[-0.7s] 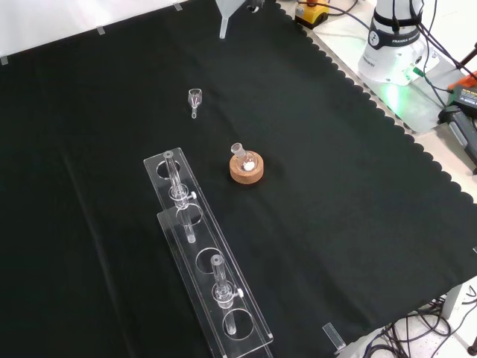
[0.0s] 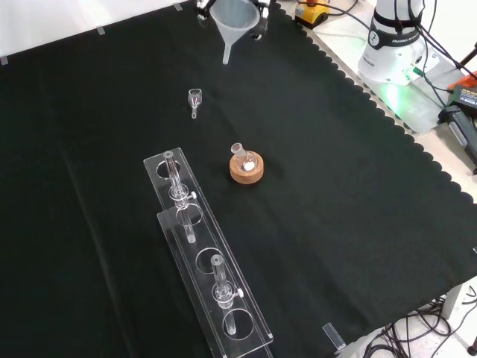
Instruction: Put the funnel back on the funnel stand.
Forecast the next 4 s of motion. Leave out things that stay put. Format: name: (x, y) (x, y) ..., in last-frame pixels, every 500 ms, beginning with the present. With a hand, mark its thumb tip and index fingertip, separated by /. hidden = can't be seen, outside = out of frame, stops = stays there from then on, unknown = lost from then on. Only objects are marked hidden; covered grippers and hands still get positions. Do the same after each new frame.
translucent plastic funnel: (233, 20) (227, 50) (221, 80) (205, 92) (185, 109) (165, 128) (153, 139) (155, 148) (157, 158)
white and black robot hand: (256, 37)/(203, 23) (252, 66)/(195, 52) (247, 95)/(188, 81) (231, 107)/(172, 97) (213, 122)/(154, 117) (195, 139)/(136, 138) (183, 148)/(124, 149) (184, 148)/(115, 154) (185, 148)/(107, 159)

